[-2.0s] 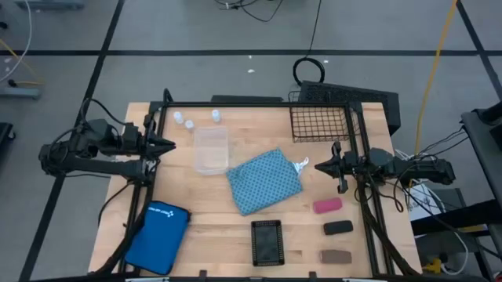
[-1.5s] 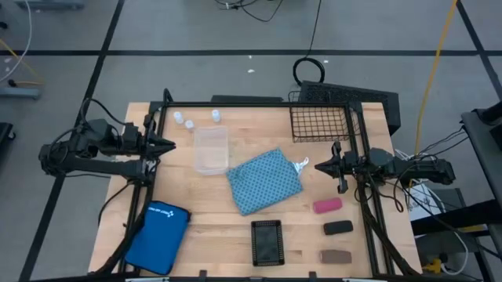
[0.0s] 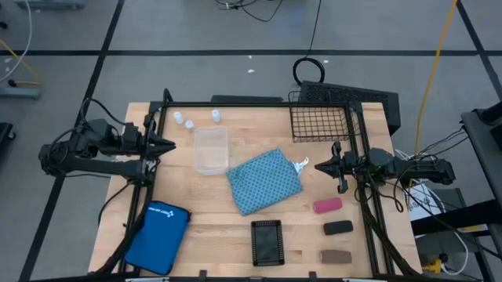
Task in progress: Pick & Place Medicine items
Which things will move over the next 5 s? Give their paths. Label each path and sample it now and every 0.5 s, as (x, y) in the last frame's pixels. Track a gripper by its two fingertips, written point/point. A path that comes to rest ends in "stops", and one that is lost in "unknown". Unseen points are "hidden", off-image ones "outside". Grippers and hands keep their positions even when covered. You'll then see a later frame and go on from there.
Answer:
robot's left gripper: (178, 144)/(178, 147) (178, 144)/(178, 147) (178, 144)/(178, 147) (179, 144)/(179, 147) (209, 158)/(209, 161) (202, 167)/(202, 170) (194, 164)/(193, 166) stops
robot's right gripper: (313, 169)/(313, 169) (313, 169)/(313, 169) (313, 169)/(313, 169) (313, 169)/(313, 169) (314, 169)/(314, 169) (316, 162)/(316, 162) (323, 149)/(323, 148) (273, 169)/(273, 152) (265, 190)/(261, 175) (270, 190)/(265, 176) (272, 186)/(271, 183)

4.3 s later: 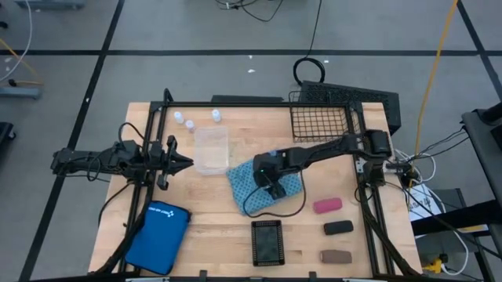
blue dotted hot water bag: (265, 181) (268, 181) (272, 180) (274, 164) (276, 138) (300, 94) (322, 81) (322, 107) (322, 114) (323, 120) (323, 123)
robot's right gripper: (265, 189)/(260, 175) (273, 189)/(269, 180) (269, 184)/(269, 184) (266, 169)/(266, 169) (277, 138)/(277, 138) (305, 84)/(305, 84) (321, 81)/(321, 81) (317, 109)/(317, 109) (324, 122)/(324, 122) (317, 125)/(319, 121) (318, 118)/(323, 108)

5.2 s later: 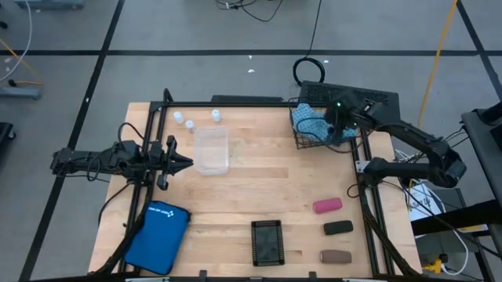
robot's left gripper: (194, 162)/(194, 164) (194, 159)/(194, 162) (195, 160)/(194, 162) (195, 160)/(194, 162) (195, 160)/(194, 162) (195, 160)/(194, 162) (194, 159)/(194, 162) (194, 150)/(194, 152) (201, 147)/(202, 152) (211, 150)/(213, 164) (211, 150)/(213, 164)
robot's right gripper: (328, 129)/(333, 119) (329, 134)/(332, 128) (326, 128)/(328, 124) (311, 115)/(313, 111) (305, 127)/(306, 125) (308, 111)/(309, 110) (315, 119)/(316, 116) (308, 176)/(305, 163) (324, 199)/(323, 185) (334, 205)/(334, 192) (334, 209)/(333, 198)

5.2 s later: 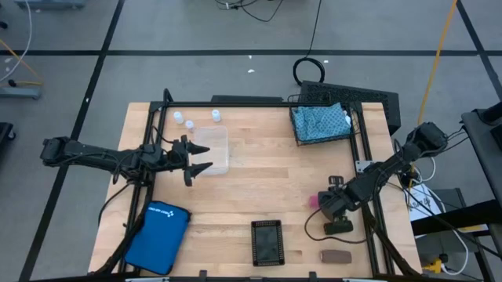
pink bandage roll: (322, 201) (303, 189) (284, 176) (265, 163) (262, 162) (236, 141) (208, 139) (205, 139) (202, 144) stops
robot's left gripper: (211, 150)/(213, 164) (216, 146)/(218, 161) (241, 153)/(241, 170) (269, 155)/(269, 173) (272, 158)/(273, 166) (244, 133)/(246, 138) (214, 132)/(217, 135) (212, 129)/(216, 134) (207, 122)/(217, 132) (207, 123)/(218, 134) (182, 131)/(194, 138)
robot's right gripper: (328, 207)/(328, 199) (281, 177)/(282, 172) (262, 166)/(263, 160) (260, 165)/(261, 160) (260, 167)/(261, 161) (269, 165)/(271, 153) (284, 160)/(285, 149) (282, 161)/(284, 150) (282, 162)/(283, 151) stops

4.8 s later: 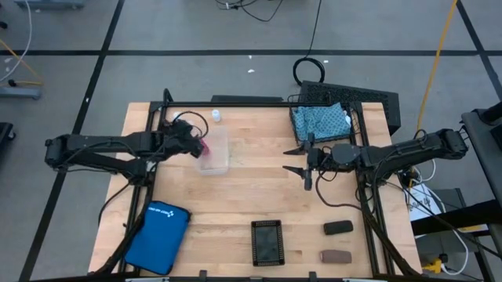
pink bandage roll: (201, 145) (204, 143) (212, 146) stops
black bandage roll: (338, 227) (338, 227) (338, 227) (338, 227) (339, 228) (337, 226) (309, 202) (282, 171) (273, 163) (268, 167) (265, 169)
robot's left gripper: (186, 126)/(198, 134) (193, 132)/(204, 139) (205, 129)/(215, 138) (206, 129)/(215, 137) (211, 126)/(220, 134) (211, 126)/(221, 133) (216, 126)/(225, 135) (237, 138)/(240, 150) (256, 154)/(256, 172) (273, 157)/(274, 178) (273, 163)/(274, 173)
robot's right gripper: (282, 165)/(284, 154) (282, 165)/(284, 154) (292, 178)/(292, 166) (322, 215)/(320, 204) (339, 230)/(338, 217) (344, 232)/(342, 221) (313, 209)/(313, 202) (277, 166)/(280, 159) (265, 169)/(267, 161) (262, 172)/(264, 165) (262, 172)/(264, 165)

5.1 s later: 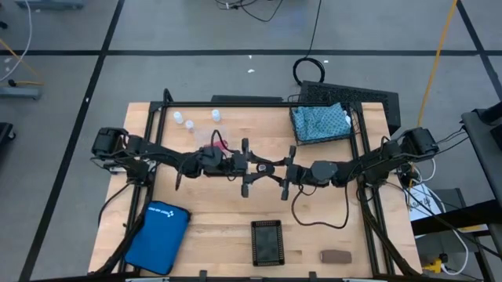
pink bandage roll: (216, 147) (216, 147) (216, 147) (216, 147) (216, 147) (216, 147) (216, 147) (216, 147) (216, 147) (214, 140) (211, 134)
black bandage roll: (265, 168) (271, 158) (271, 157) (271, 164) (268, 165) (264, 165) (264, 163) (243, 149) (219, 149) (209, 147) (208, 144)
robot's left gripper: (272, 162)/(273, 171) (236, 136)/(239, 144) (238, 151)/(239, 157) (256, 152)/(257, 170) (258, 156)/(258, 173) (258, 156)/(258, 172) (259, 159)/(259, 163) (242, 144)/(242, 147) (213, 148)/(214, 150) (208, 143)/(209, 145) (205, 141)/(211, 147)
robot's right gripper: (263, 172)/(264, 165) (275, 165)/(278, 156) (275, 163)/(277, 153) (274, 168)/(275, 159) (274, 169)/(275, 159) (268, 171)/(269, 162) (268, 170)/(269, 161) (285, 170)/(286, 156) stops

